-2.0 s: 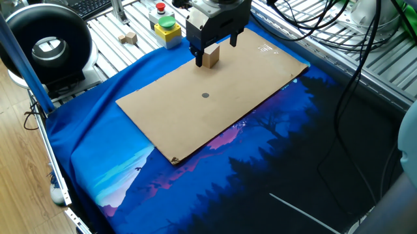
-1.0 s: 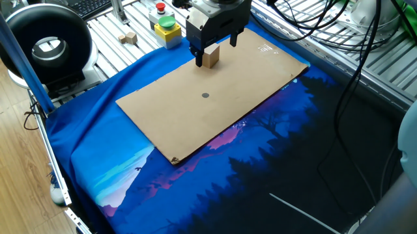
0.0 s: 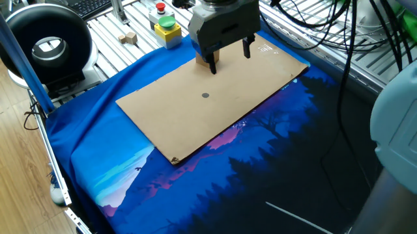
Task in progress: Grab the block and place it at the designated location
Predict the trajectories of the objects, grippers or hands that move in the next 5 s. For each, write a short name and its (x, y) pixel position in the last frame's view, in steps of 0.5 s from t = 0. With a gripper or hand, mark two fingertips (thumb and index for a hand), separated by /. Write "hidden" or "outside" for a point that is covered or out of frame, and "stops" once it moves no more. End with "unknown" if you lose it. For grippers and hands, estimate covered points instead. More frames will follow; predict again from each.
gripper: (232, 66)/(235, 65) (218, 59)/(220, 58) (207, 51)/(209, 50) (215, 49)/(220, 46) (217, 49)/(223, 45) (214, 49)/(225, 40) (213, 56)/(226, 41) (215, 56)/(227, 41) (215, 58)/(228, 43) (215, 60)/(229, 46) (206, 69)/(229, 49)

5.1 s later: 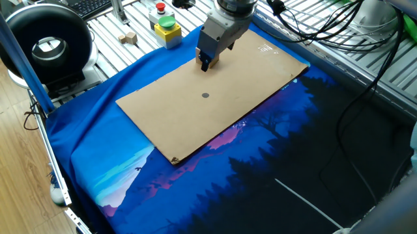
gripper: (206, 67)/(227, 50) (208, 69)/(225, 53) (210, 67)/(225, 48) (211, 59)/(223, 40) (199, 56)/(214, 37) (185, 56)/(202, 39) (176, 58)/(197, 44) (175, 50)/(188, 45) (172, 55)/(195, 43) (182, 55)/(202, 39) (193, 50)/(209, 34)

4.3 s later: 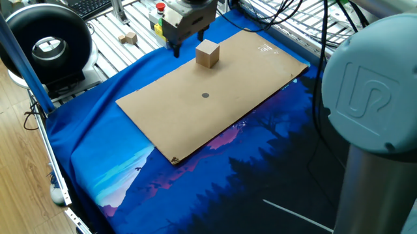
gripper: (177, 55)/(199, 41) (187, 53)/(206, 37) (195, 50)/(211, 33) (194, 52)/(210, 36) (196, 54)/(215, 41) (200, 54)/(219, 40) (202, 54)/(219, 38) (205, 50)/(219, 32) (206, 48)/(219, 30) (205, 48)/(215, 34) (203, 53)/(213, 40)

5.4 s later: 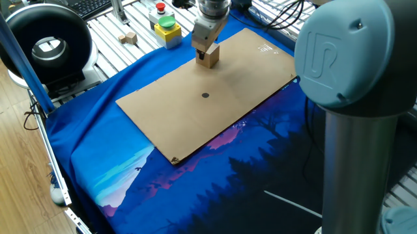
wooden block: (208, 54) (208, 54) (208, 54) (208, 54) (205, 57) (202, 59) (198, 62) (193, 66) (190, 69) stops
gripper: (202, 55)/(212, 42) (201, 54)/(210, 41) (201, 55)/(211, 42) (200, 61)/(210, 48) (198, 64)/(208, 52) (194, 67)/(205, 55) (190, 66)/(202, 54) (188, 65)/(192, 62) (186, 68)/(187, 67) (187, 70)/(188, 69) (181, 78)/(200, 59)

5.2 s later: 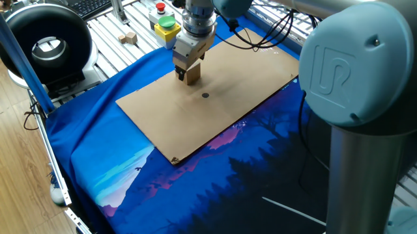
gripper: (181, 77)/(200, 59) (181, 72)/(196, 56) (183, 65)/(194, 53) (189, 58)/(190, 56) (185, 58)/(186, 57) (185, 56)/(186, 55) (181, 54)/(182, 53) (187, 51)/(188, 50) (194, 49)/(196, 48) (178, 57)/(202, 42) (179, 56)/(199, 45)

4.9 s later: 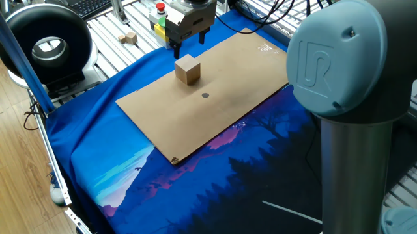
human hand: outside outside outside outside outside outside outside outside (167, 25)/(180, 21) (168, 13)/(175, 17) outside
gripper: (178, 56)/(199, 45) (190, 51)/(195, 48) (182, 56)/(204, 42) (182, 55)/(201, 43) (187, 55)/(200, 46) (193, 51)/(198, 48) (191, 49)/(194, 46) (188, 47)/(189, 45) (188, 41)/(189, 40) (189, 33)/(189, 32) (189, 43)/(189, 42)

